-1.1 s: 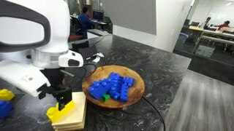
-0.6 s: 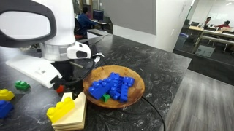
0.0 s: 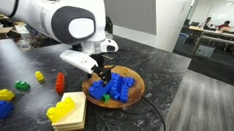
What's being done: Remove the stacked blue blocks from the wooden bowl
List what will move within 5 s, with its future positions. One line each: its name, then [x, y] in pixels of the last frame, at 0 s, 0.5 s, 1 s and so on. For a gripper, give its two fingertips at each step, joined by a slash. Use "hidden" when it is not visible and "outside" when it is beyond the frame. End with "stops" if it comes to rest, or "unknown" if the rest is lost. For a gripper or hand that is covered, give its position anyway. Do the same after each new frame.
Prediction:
stacked blue blocks: [101, 89] [101, 89] [101, 90] [101, 90] [99, 83] [87, 77] [69, 78] [49, 82] [29, 94] [26, 106] [31, 108]
gripper: [104, 86]/[90, 79] [108, 89]/[96, 82] [108, 92]/[99, 86] [107, 88]/[103, 85] [107, 81]/[103, 79] [92, 75]/[86, 73] [78, 72]/[71, 72] [56, 78]/[49, 77] [35, 93]/[29, 91] [35, 104]/[29, 101] [39, 105]/[33, 102]

